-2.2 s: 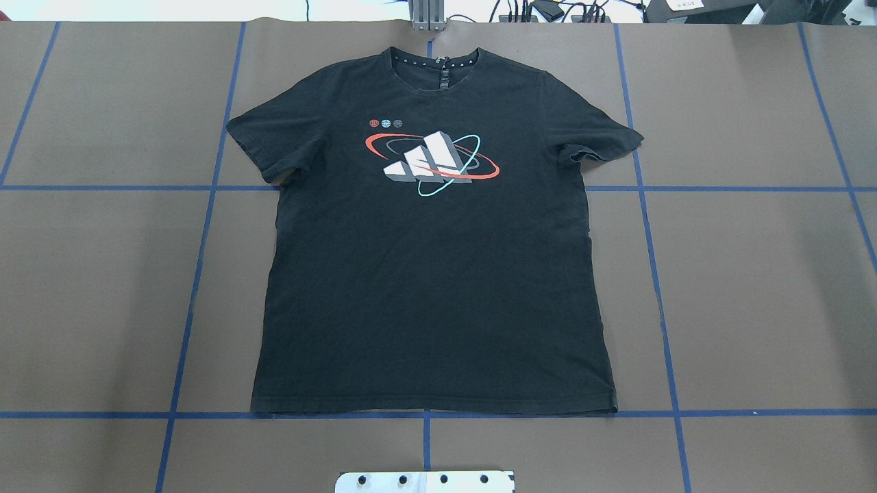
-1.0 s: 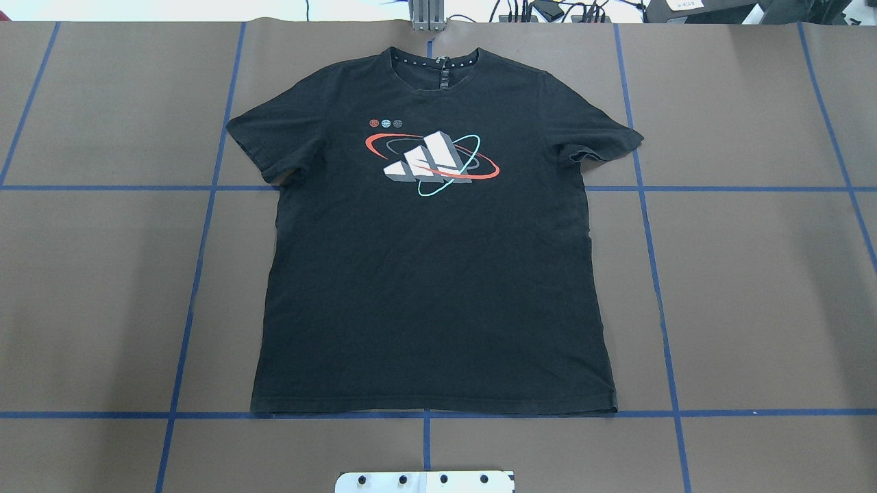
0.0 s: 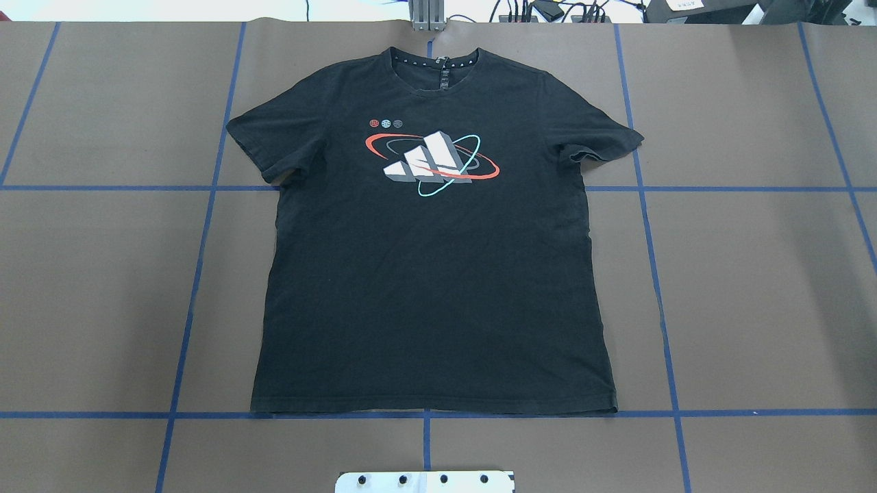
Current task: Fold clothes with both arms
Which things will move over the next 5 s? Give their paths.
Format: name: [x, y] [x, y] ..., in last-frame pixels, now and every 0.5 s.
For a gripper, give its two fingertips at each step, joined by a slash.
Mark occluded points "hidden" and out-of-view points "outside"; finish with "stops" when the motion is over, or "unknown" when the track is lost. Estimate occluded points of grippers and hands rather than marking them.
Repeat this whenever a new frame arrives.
robot's left gripper: outside outside [6, 53]/[53, 72] [126, 82]/[170, 93] [186, 107]/[228, 110] [211, 117]/[250, 117] [219, 115]/[252, 115] [216, 116]/[247, 116] [223, 118]/[242, 118] [234, 119]/[239, 119] [231, 120]/[238, 120]
robot's right gripper: outside outside [868, 144]/outside [793, 134]/[843, 125] [745, 132]/[794, 125] [740, 132]/[789, 125] stops

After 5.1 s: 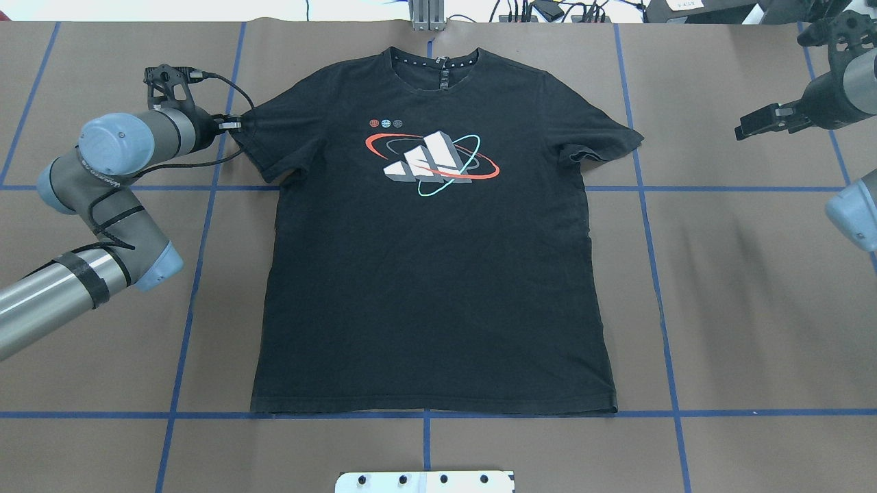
robot's left gripper: [229, 120]/[238, 120] [229, 122]/[238, 122] [228, 123]/[237, 124] [237, 121]/[238, 121] [275, 92]/[276, 92] [347, 88]/[348, 88] [386, 117]/[386, 117] [380, 121]/[397, 118] [361, 115]/[405, 109] stops
robot's right gripper: [739, 134]/[787, 127] [739, 134]/[787, 127] [739, 135]/[788, 128] [740, 135]/[788, 128] [740, 135]/[788, 128] [738, 134]/[787, 128] [738, 133]/[787, 127] [733, 134]/[782, 127] [674, 118]/[719, 116] [633, 120]/[674, 120] [621, 131]/[655, 131]

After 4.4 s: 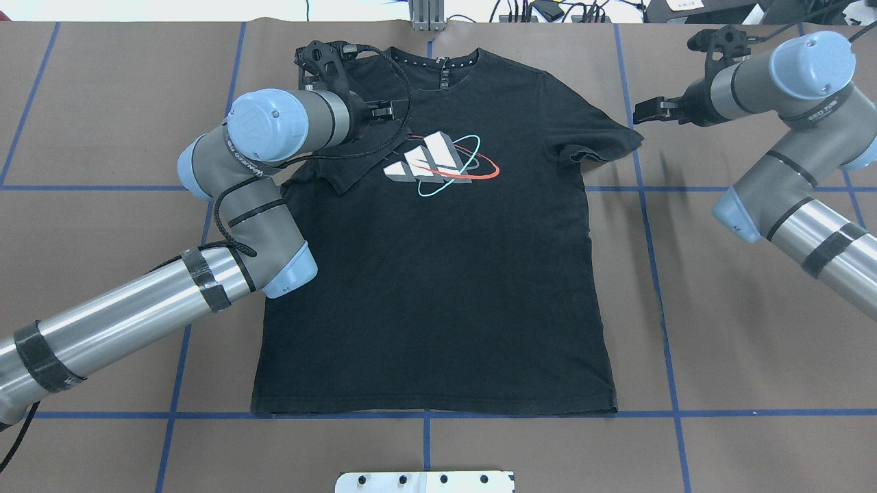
robot's left gripper: [360, 114]/[405, 109] [359, 115]/[404, 110] [358, 116]/[403, 111] [357, 116]/[402, 111] [343, 116]/[387, 116] [317, 108]/[362, 111] [310, 104]/[355, 108] [309, 102]/[353, 105] [308, 99]/[352, 102] [283, 106]/[328, 109] [277, 164]/[324, 166]
robot's right gripper: [636, 118]/[678, 118] [622, 130]/[658, 130] [619, 135]/[645, 134] [632, 130]/[632, 130] [620, 101]/[620, 101] [560, 78]/[561, 78] [496, 78]/[496, 78] [477, 93]/[479, 93] [446, 82]/[483, 90] [468, 100]/[517, 111] [555, 173]/[608, 182]

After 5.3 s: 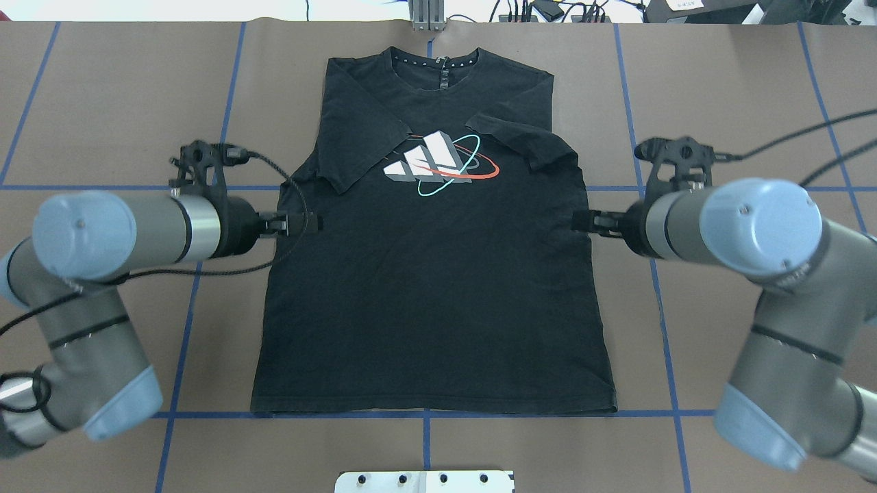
robot's left gripper: [276, 224]/[322, 225] [259, 328]/[306, 329] [245, 380]/[293, 384] [244, 398]/[291, 403] [254, 402]/[286, 406] [266, 402]/[276, 403] [273, 402]/[274, 402] [278, 401]/[279, 401] stops
robot's right gripper: [581, 226]/[637, 233] [583, 311]/[640, 319] [576, 335]/[634, 342] [575, 336]/[633, 343] [575, 337]/[633, 344] [574, 338]/[632, 345] [573, 349]/[631, 356] [574, 353]/[630, 360] [583, 367]/[637, 375] [585, 383]/[628, 389] [589, 392]/[622, 396]

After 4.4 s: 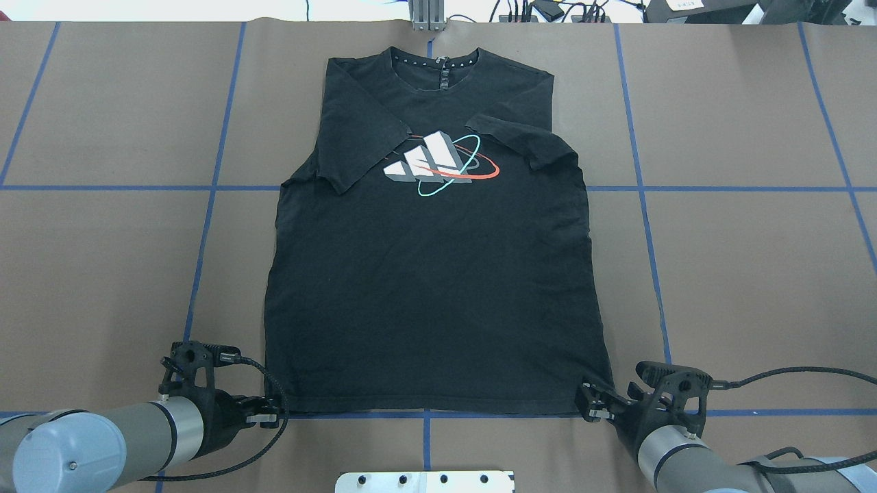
black printed t-shirt: [434, 245] [434, 245] [434, 245] [434, 244] [434, 243] [434, 241] [429, 263] [423, 284] [418, 305] [418, 257] [420, 237]
robot's left gripper: [280, 400]/[280, 400] [280, 400]/[280, 400] [280, 400]/[280, 400] [280, 399]/[280, 399] [278, 388]/[278, 388] [256, 367]/[257, 367] [213, 411]/[213, 411] [198, 467]/[198, 467] [232, 365]/[232, 365] [236, 226]/[236, 226] [247, 148]/[248, 148]
robot's right gripper: [584, 382]/[630, 388] [588, 390]/[621, 394] [597, 401]/[627, 404] [603, 404]/[614, 405] [602, 399]/[602, 400] [606, 370]/[606, 370] [593, 446]/[594, 446] outside [575, 434]/[576, 434] [596, 342]/[596, 342] [613, 253]/[614, 253]

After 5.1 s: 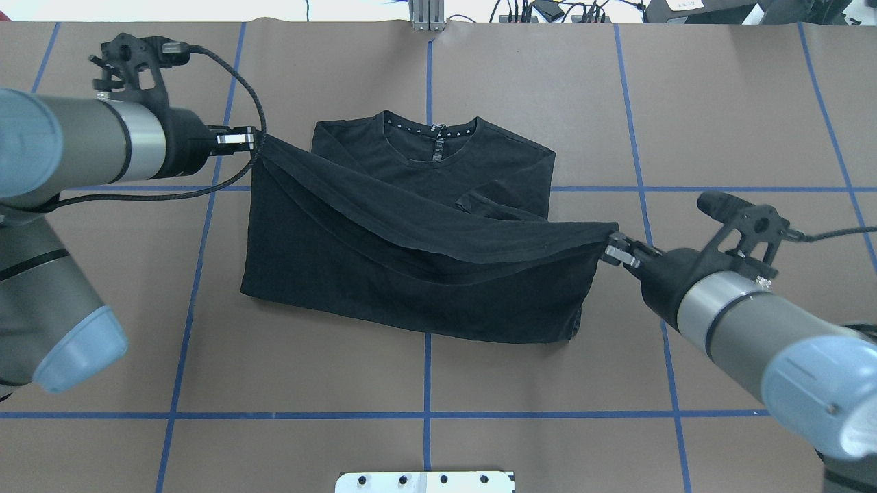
black printed t-shirt: [421, 233] [421, 226] [422, 218] [422, 214] stops
robot's left gripper: [254, 140]/[254, 140] [271, 123]/[272, 123] [287, 109]/[287, 109] [289, 102]/[289, 102] [290, 104]/[291, 104] [291, 105]/[291, 105] [294, 96]/[297, 97] [271, 89]/[315, 97] [232, 138]/[277, 149] [243, 197]/[286, 210] [242, 238]/[283, 252]
robot's right gripper: [611, 238]/[611, 238] [593, 185]/[593, 185] [593, 139]/[593, 139] [585, 124]/[585, 124] [589, 132]/[590, 132] [594, 138]/[594, 138] [595, 140]/[596, 141] [572, 125]/[596, 132] [569, 126]/[620, 136] stops

